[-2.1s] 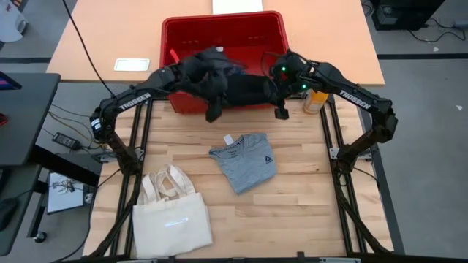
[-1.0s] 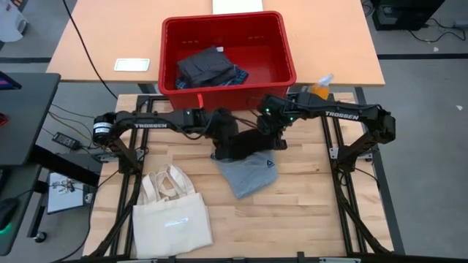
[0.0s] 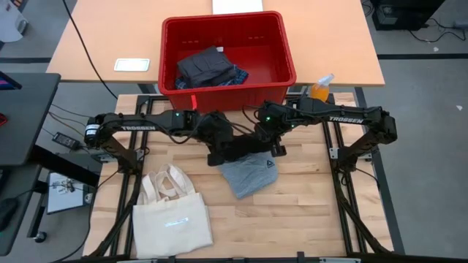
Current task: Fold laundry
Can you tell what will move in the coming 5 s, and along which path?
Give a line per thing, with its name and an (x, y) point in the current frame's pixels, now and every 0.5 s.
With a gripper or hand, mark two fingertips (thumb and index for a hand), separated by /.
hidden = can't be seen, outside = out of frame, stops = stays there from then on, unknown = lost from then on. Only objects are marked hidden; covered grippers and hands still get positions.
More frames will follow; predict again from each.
folded black garment: (247, 147) (241, 172) (244, 180) (244, 180) (244, 180) (244, 180) (244, 181) (243, 181) (243, 180) (251, 176) (259, 172)
folded light gray T-shirt: (246, 167) (246, 167) (246, 167) (246, 167) (246, 167) (246, 167) (247, 168) (247, 169) (247, 169) (254, 167) (262, 164)
robot's left gripper: (231, 144)/(231, 146) (233, 156)/(233, 168) (233, 171)/(234, 186) (237, 169)/(239, 181) (239, 166)/(241, 174) (239, 171)/(241, 178) (230, 181)/(232, 188) (230, 181)/(232, 188) (231, 180)/(233, 187) (231, 179)/(233, 186) (231, 176)/(233, 183)
robot's right gripper: (261, 140)/(260, 138) (275, 160)/(272, 147) (273, 172)/(270, 159) (272, 177)/(270, 166) (275, 175)/(277, 166) (262, 174)/(265, 168) (262, 179)/(265, 174) (265, 176)/(271, 172) (257, 172)/(264, 167) (261, 169)/(262, 169) (268, 162)/(268, 162)

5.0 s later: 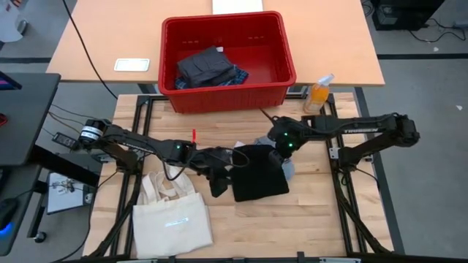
folded black garment: (259, 172) (265, 167) (270, 161) stops
folded light gray T-shirt: (262, 164) (266, 160) (270, 156) stops
hand on the left: outside outside outside outside outside outside outside outside (186, 247)/(199, 246) (184, 234)/(201, 233) (177, 228)/(195, 228)
robot's left gripper: (231, 176)/(233, 183) (231, 176)/(233, 183) (231, 176)/(233, 183) (231, 176)/(233, 183) (232, 171)/(234, 179) (230, 156)/(232, 164) (232, 142)/(234, 149) (225, 89)/(229, 94) (210, 56)/(216, 58) (215, 56)/(220, 57) (202, 53)/(209, 54)
robot's right gripper: (268, 162)/(268, 162) (272, 151)/(272, 151) (282, 143)/(283, 142) (282, 143)/(285, 135) (283, 133)/(291, 121) (285, 136)/(291, 126) (275, 134)/(280, 127) (259, 114)/(262, 108) (248, 76)/(252, 70) (242, 68)/(247, 64) (241, 60)/(246, 55)

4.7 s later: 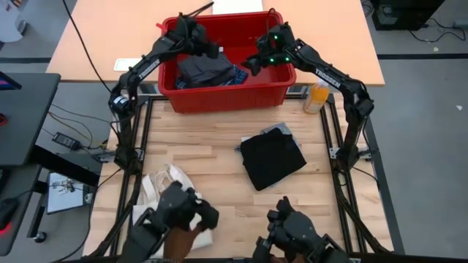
dark gray garment: (207, 69) (207, 69) (207, 69) (208, 69) (214, 68) (219, 67) (224, 65) (225, 64) (225, 64) (226, 64) (236, 58)
blue plaid garment: (214, 77) (214, 77) (214, 77) (215, 77) (221, 75) (226, 74) (232, 72) (237, 70) (238, 69) (238, 69) (245, 69)
hand on the left: (183, 225)/(203, 225) (174, 230)/(191, 230) (161, 231)/(177, 235) (149, 227)/(166, 237) (170, 227)/(190, 233) (191, 228)/(214, 230) (204, 227)/(229, 226) (185, 218)/(205, 223) (178, 214)/(201, 217) (181, 214)/(203, 216) (195, 212)/(213, 217)
hand on the right: (290, 253)/(271, 256) (288, 252)/(267, 256) (284, 254)/(264, 258) outside outside outside (285, 251)/(266, 254) (294, 244)/(274, 246) (292, 243)/(273, 246) (294, 241)/(274, 243) (295, 240)/(276, 242)
robot's left gripper: (212, 47)/(218, 49) (198, 60)/(206, 62) (194, 61)/(197, 72) (185, 71)/(186, 79) (184, 77)/(186, 83) (203, 78)/(206, 85) (231, 71)/(233, 74) (218, 64)/(222, 65) (204, 62)/(213, 57) (203, 76)/(213, 72) (227, 64)/(231, 58)
robot's right gripper: (241, 63)/(246, 59) (240, 60)/(246, 56) (235, 67)/(239, 63) (229, 73)/(233, 68) (227, 71)/(231, 65) (236, 66)/(241, 60) (239, 69)/(245, 63) (247, 63)/(254, 60) (246, 60)/(252, 56) (247, 59)/(254, 56) (249, 63)/(255, 60)

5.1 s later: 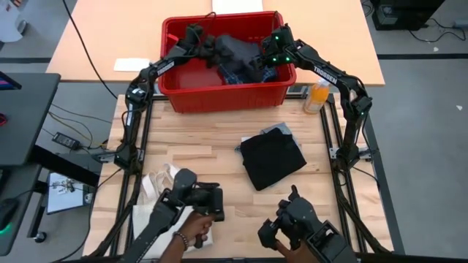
hand on the left: (199, 212)/(215, 218) (203, 214)/(219, 218) (208, 217)/(225, 221) (212, 220)/(229, 225) (211, 223)/(228, 227) (208, 226)/(226, 229) (212, 209)/(229, 223) (214, 196)/(230, 218) (208, 192)/(224, 213) (206, 206)/(221, 214) (203, 223)/(218, 223)
hand on the right: (295, 240)/(276, 242) (295, 234)/(276, 235) (293, 223)/(275, 228) (294, 208)/(276, 224) (294, 205)/(276, 223) (294, 206)/(276, 223) (291, 215)/(274, 225) (289, 220)/(272, 228) (288, 213)/(270, 231) (286, 215)/(267, 229) (292, 231)/(275, 235)
robot's left gripper: (230, 59)/(234, 54) (230, 60)/(234, 55) (235, 57)/(239, 52) (240, 55)/(243, 50) (243, 59)/(245, 55) (234, 54)/(240, 62) (239, 55)/(245, 69) (235, 58)/(242, 71) (230, 55)/(235, 64) (231, 56)/(232, 57) (229, 56)/(230, 57)
robot's right gripper: (249, 63)/(255, 61) (253, 59)/(260, 54) (246, 64)/(252, 54) (250, 62)/(259, 51) (254, 54)/(261, 48) (253, 55)/(259, 50) (252, 57)/(258, 52) (248, 60)/(253, 54) (245, 61)/(250, 56) (242, 51)/(247, 46) (248, 54)/(253, 49)

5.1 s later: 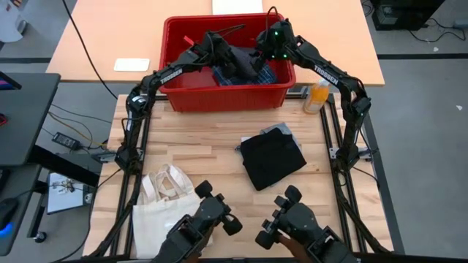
hand on the left: (203, 226)/(218, 225) (200, 229)/(216, 228) (198, 233)/(214, 232) (196, 236)/(213, 235) (191, 239)/(208, 238) (195, 246)/(211, 245) (186, 249)/(204, 248) outside outside outside (207, 229)/(220, 245)
hand on the right: (294, 235)/(277, 237) (296, 240)/(279, 243) (298, 246)/(281, 249) (301, 252)/(282, 255) (293, 252)/(275, 254) (279, 248)/(261, 248) (290, 235)/(273, 235) (294, 241)/(276, 241) (296, 241)/(277, 246) (295, 236)/(277, 250) (294, 232)/(276, 252)
robot's left gripper: (229, 57)/(229, 57) (226, 53)/(227, 54) (227, 59)/(228, 60) (226, 61)/(227, 62) (223, 54)/(224, 55) (228, 55)/(229, 56) (225, 55)/(225, 56) (223, 53)/(224, 54) (221, 53)/(228, 61) (231, 59)/(238, 68) (238, 56)/(245, 73)
robot's right gripper: (249, 54)/(254, 49) (249, 53)/(253, 48) (251, 59)/(255, 54) (250, 61)/(257, 52) (246, 60)/(254, 48) (234, 64)/(241, 51) (246, 61)/(249, 56) (250, 49)/(252, 47) (253, 57)/(255, 54) (254, 64)/(255, 62) (250, 64)/(251, 62)

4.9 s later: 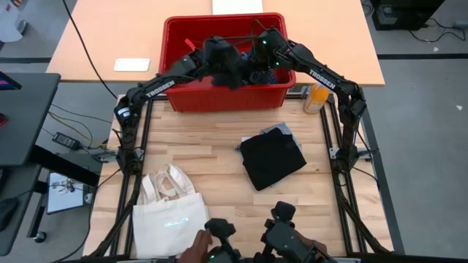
dark gray garment: (239, 67) (240, 64) (241, 61) (246, 76) (250, 91) (254, 95) (256, 99) (256, 113) (255, 128) (256, 135) (258, 131)
hand on the left: (207, 232)/(220, 246) (205, 220)/(221, 240) (205, 214)/(221, 238) outside outside outside outside outside outside outside outside
hand on the right: (294, 232)/(276, 252) (297, 235)/(279, 254) (311, 243)/(287, 256) outside outside outside outside outside outside outside outside
robot's left gripper: (237, 53)/(244, 70) (229, 56)/(238, 70) (235, 52)/(240, 61) (239, 52)/(240, 54) (246, 86)/(247, 88) (246, 86)/(246, 87) (249, 99)/(249, 101) (249, 111)/(249, 113) (252, 132)/(252, 133) (254, 127)/(253, 128) (260, 134)/(260, 136)
robot's right gripper: (250, 64)/(251, 62) (249, 64)/(250, 62) (252, 56)/(253, 53) (261, 62)/(262, 60) (273, 89)/(273, 86) (276, 81)/(276, 77) (283, 94)/(283, 90) (285, 106)/(285, 102) (285, 112)/(284, 108) (283, 110)/(282, 107) (290, 121)/(289, 117)

